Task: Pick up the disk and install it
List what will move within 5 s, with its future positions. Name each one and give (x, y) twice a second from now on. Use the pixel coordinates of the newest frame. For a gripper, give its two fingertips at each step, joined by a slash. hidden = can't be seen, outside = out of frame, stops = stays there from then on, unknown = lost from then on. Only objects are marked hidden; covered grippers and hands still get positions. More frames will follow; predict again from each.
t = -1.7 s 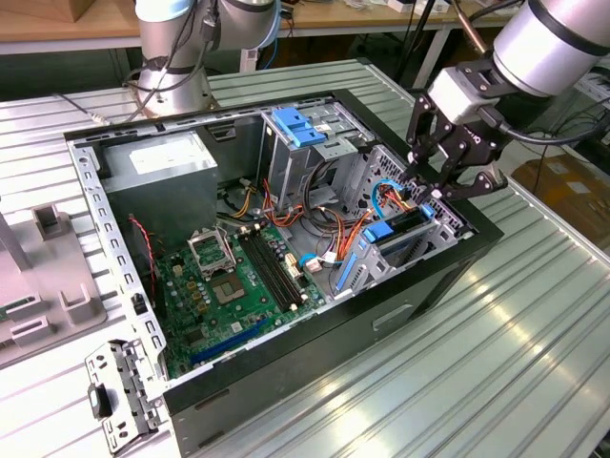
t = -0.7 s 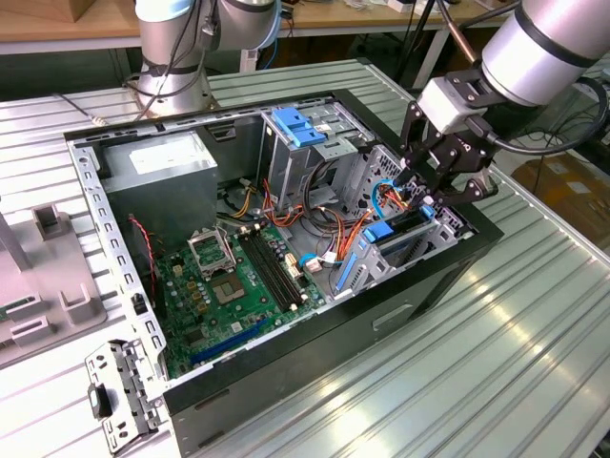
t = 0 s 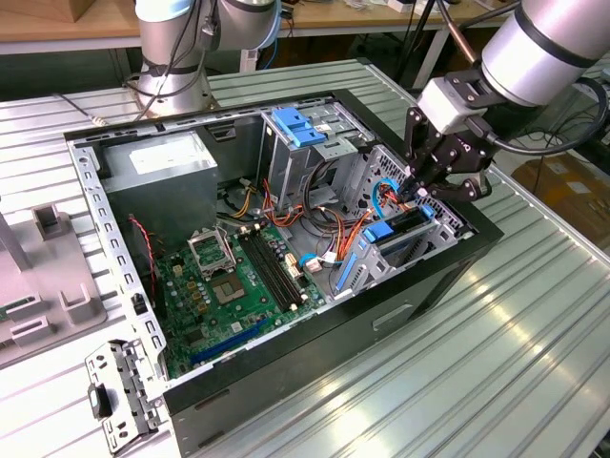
gripper: (408, 191)/(410, 195) (408, 191)/(410, 196) (408, 192)/(410, 196) (409, 195)/(412, 199) (410, 196)/(413, 201) (411, 197)/(414, 201) (411, 198)/(414, 203) (411, 199)/(413, 203) (410, 200)/(413, 205) (408, 206)/(410, 210) (408, 206)/(410, 210)

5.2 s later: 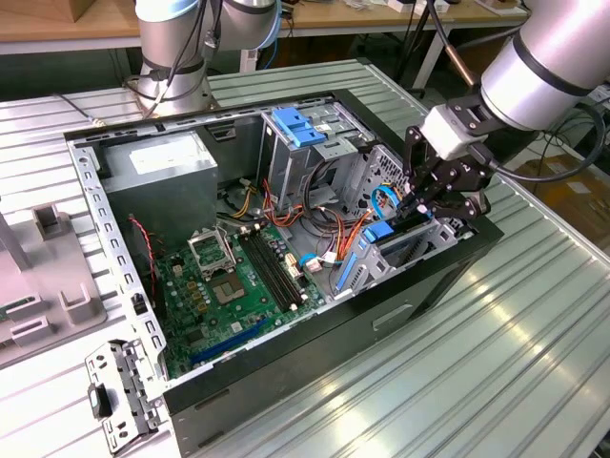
gripper: (408, 207)/(411, 211) (408, 207)/(411, 211) (407, 208)/(410, 212) (407, 209)/(410, 213) (407, 209)/(410, 213) (404, 205)/(413, 218) (407, 200)/(416, 213) (409, 194)/(418, 207) (412, 200)/(414, 203) (411, 205)/(411, 205) (409, 207)/(409, 207)

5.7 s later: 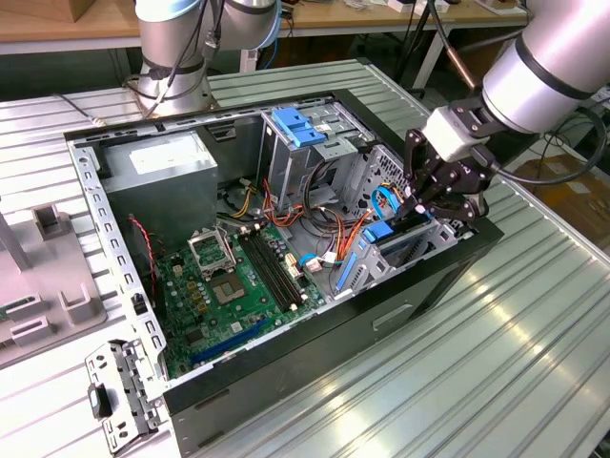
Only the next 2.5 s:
gripper: (408, 210)/(408, 210) (410, 208)/(410, 209) (422, 198)/(422, 199) (429, 190)/(429, 191) (435, 182)/(435, 183) (438, 179)/(438, 179)

